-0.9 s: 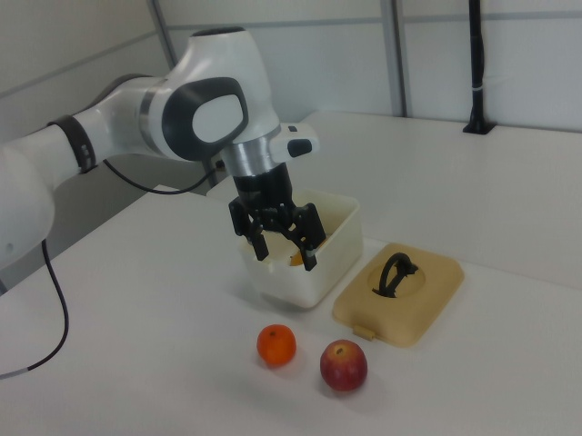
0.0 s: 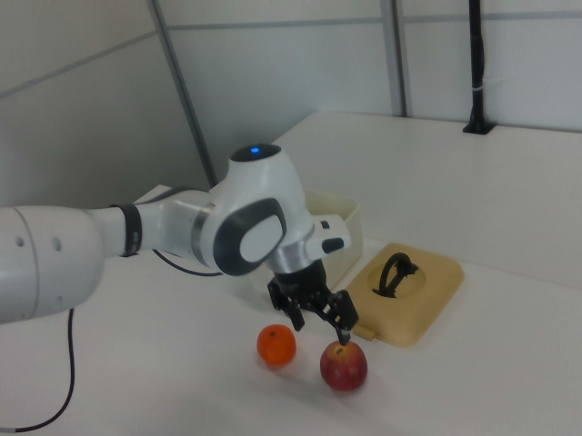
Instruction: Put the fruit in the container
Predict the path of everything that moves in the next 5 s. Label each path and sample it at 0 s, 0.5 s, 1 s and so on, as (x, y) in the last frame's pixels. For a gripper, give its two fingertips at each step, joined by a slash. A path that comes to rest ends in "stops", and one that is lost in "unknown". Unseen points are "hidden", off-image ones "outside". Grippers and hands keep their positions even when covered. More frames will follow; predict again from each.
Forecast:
red apple: (344, 366) (346, 360) (348, 353) (346, 341) (327, 311) (308, 281) (301, 270) stops
orange: (276, 345) (276, 345) (276, 345) (276, 345) (276, 345) (276, 345) (276, 345) (276, 345) (277, 345) (277, 341) (281, 314)
gripper: (345, 340)/(303, 328) (360, 362)/(319, 351) (361, 369)/(326, 361) (360, 333)/(326, 324) (328, 255)/(298, 242) (301, 241)/(271, 226) (292, 271)/(258, 259) (286, 323)/(248, 315) (289, 347)/(250, 341) (291, 346)/(253, 341) (293, 320)/(263, 316)

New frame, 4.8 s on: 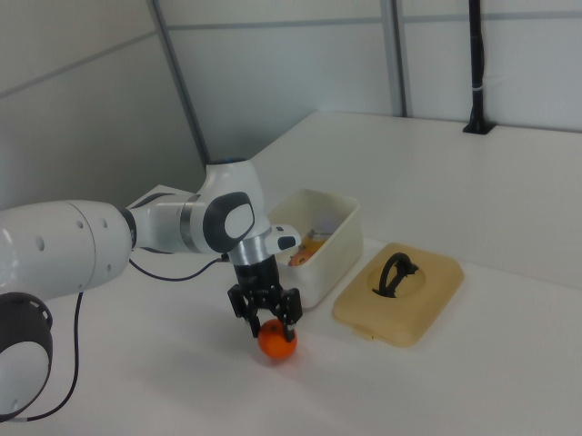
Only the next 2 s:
orange: (277, 340) (286, 279) (294, 219) (299, 232) (305, 244)
gripper: (290, 339)/(261, 335) (290, 280)/(261, 275) (305, 224)/(277, 217) (303, 233)/(268, 222) (298, 271)/(256, 262)

